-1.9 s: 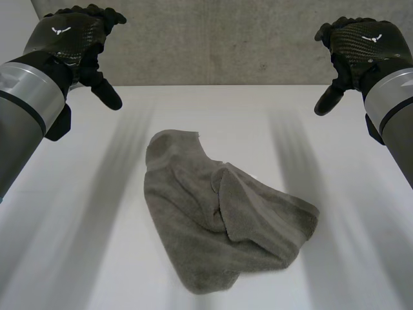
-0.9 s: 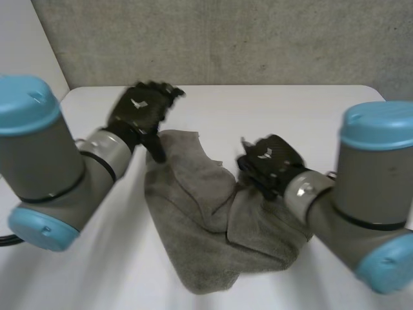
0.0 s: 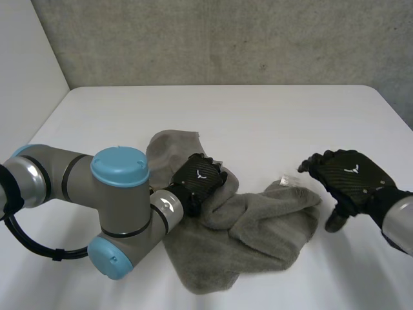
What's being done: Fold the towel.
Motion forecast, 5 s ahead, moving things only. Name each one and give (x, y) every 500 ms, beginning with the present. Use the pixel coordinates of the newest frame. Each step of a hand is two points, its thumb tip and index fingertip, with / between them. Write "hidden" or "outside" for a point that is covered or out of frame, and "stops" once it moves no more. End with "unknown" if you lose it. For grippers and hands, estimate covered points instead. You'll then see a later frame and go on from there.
grey towel: (219, 220) (226, 209) (200, 45) (209, 107) (217, 168) (223, 205) (223, 205) (223, 207) (224, 209) (221, 150) (209, 106)
left hand: (197, 212)/(225, 177) (199, 177)/(218, 154) (143, 72)/(150, 45) (139, 116)/(153, 81) (135, 160)/(157, 117) (134, 188)/(159, 147) (135, 193)/(157, 166) (130, 199)/(149, 181) (121, 205)/(141, 189) (96, 111)/(110, 98) (80, 58)/(86, 45)
right hand: (330, 229)/(300, 170) (290, 164)/(278, 143) (303, 80)/(289, 57) (307, 134)/(287, 100) (310, 188)/(284, 143) (313, 226)/(282, 176) (314, 236)/(282, 187) (316, 243)/(287, 202) (321, 247)/(296, 222) (341, 144)/(325, 126) (341, 85)/(325, 56)

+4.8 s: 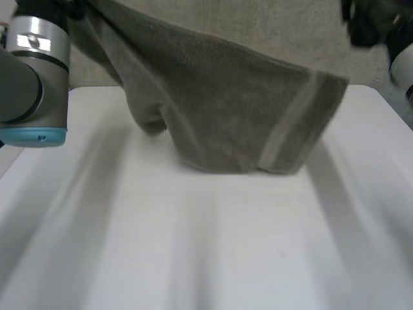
grey towel: (216, 90) (198, 129) (182, 154) (170, 168) (166, 171) (162, 162) (176, 142) (195, 145) (206, 170) (205, 171) (203, 168)
left hand: (75, 15)/(81, 5) (87, 123)/(93, 105) (96, 176)/(104, 149) (101, 189)/(113, 152) (99, 185)/(114, 147) (90, 162)/(103, 129) (97, 138)/(105, 113) (96, 129)/(100, 110) (86, 143)/(90, 123) (88, 149)/(92, 129) (87, 149)/(91, 129)
right hand: (359, 43)/(348, 23) (313, 148)/(289, 105) (250, 183)/(218, 134) (188, 172)/(158, 132) (187, 178)/(165, 148) (213, 144)/(198, 123) (239, 147)/(224, 128) (264, 178)/(245, 146) (281, 225)/(257, 178) (283, 243)/(262, 203) (283, 230)/(265, 198)

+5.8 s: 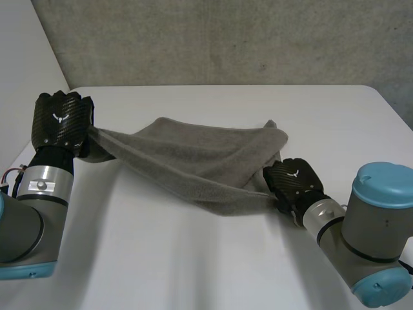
grey towel: (200, 163) (200, 162) (194, 145) (200, 124) (208, 125) (210, 138) (211, 146) (215, 152) (235, 199) (231, 183) (232, 182)
left hand: (86, 149)/(90, 129) (85, 148)/(89, 128) (59, 117)/(66, 91) (66, 81)/(73, 57) (85, 92)/(91, 71) (91, 126)/(96, 106) (93, 152)/(98, 133) (85, 163)/(91, 143) (82, 205)/(95, 183) (114, 150)/(121, 132) (117, 147)/(125, 129)
right hand: (282, 209)/(272, 191) (288, 206)/(279, 187) (345, 154)/(325, 132) (354, 79)/(335, 56) (330, 85)/(316, 65) (318, 143)/(306, 125) (313, 185)/(302, 168) (340, 175)/(327, 156) (376, 201)/(351, 183) (354, 179)/(335, 160) (364, 187)/(342, 166)

